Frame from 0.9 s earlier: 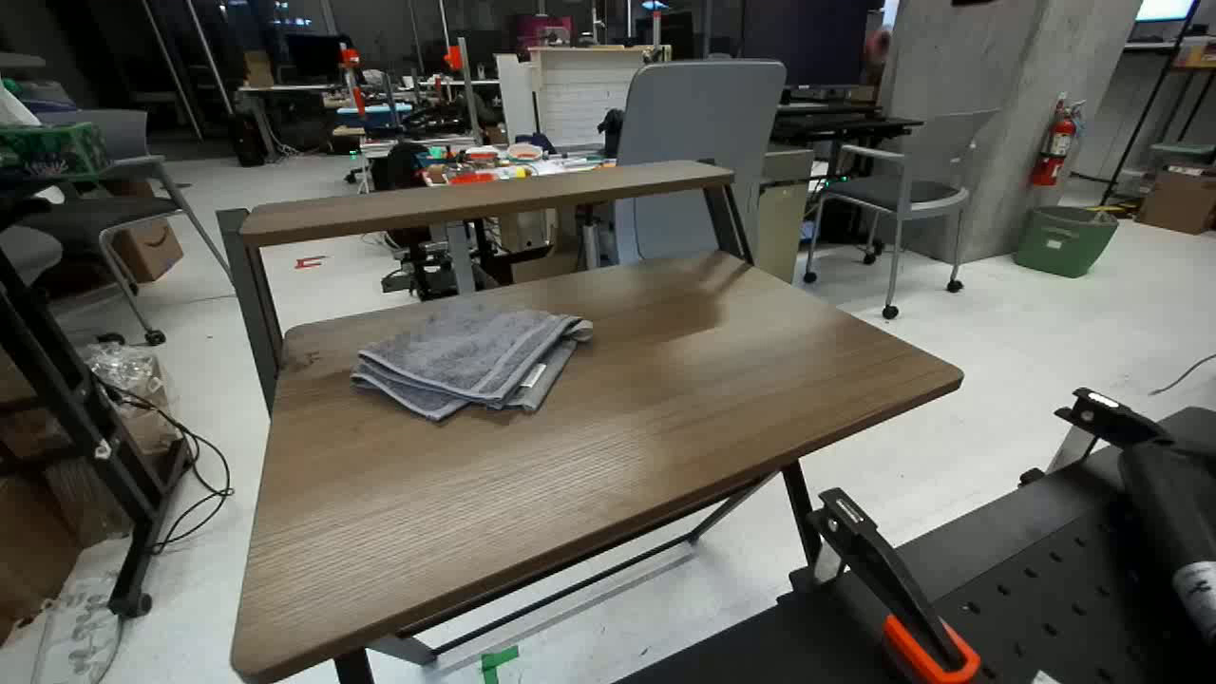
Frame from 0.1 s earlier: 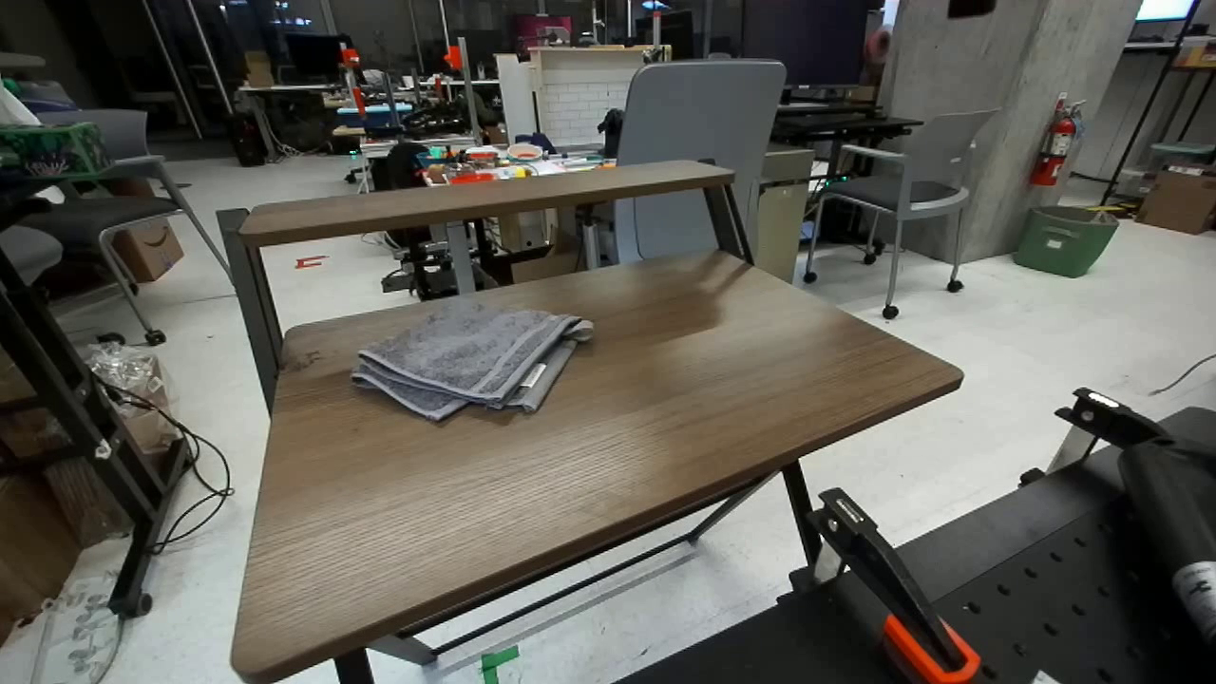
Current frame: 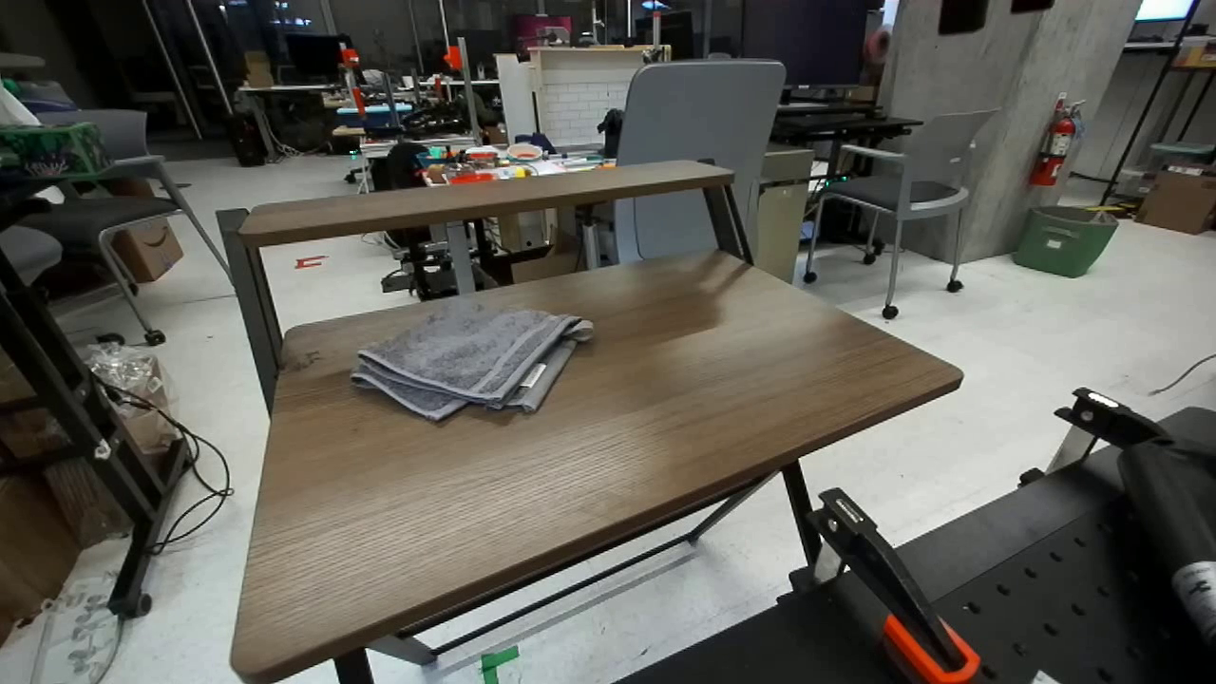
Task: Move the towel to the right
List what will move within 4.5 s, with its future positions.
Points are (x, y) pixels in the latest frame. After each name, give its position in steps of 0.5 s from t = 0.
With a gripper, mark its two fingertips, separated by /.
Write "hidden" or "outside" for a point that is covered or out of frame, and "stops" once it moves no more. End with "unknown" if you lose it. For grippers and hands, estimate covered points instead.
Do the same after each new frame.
gray folded towel: (471, 359) (471, 359) (471, 359) (471, 359) (471, 359) (471, 359) (471, 359) (516, 350) (590, 330) (716, 307)
gripper: (1032, 9)/(969, 30) (842, 159)/(769, 190) (665, 240)/(585, 276) (577, 262)/(498, 298) (525, 282)/(443, 305) (507, 304)/(424, 319) (528, 326)/(449, 342) (584, 331)/(511, 347) (644, 318)/(575, 333) (773, 295)/(709, 308)

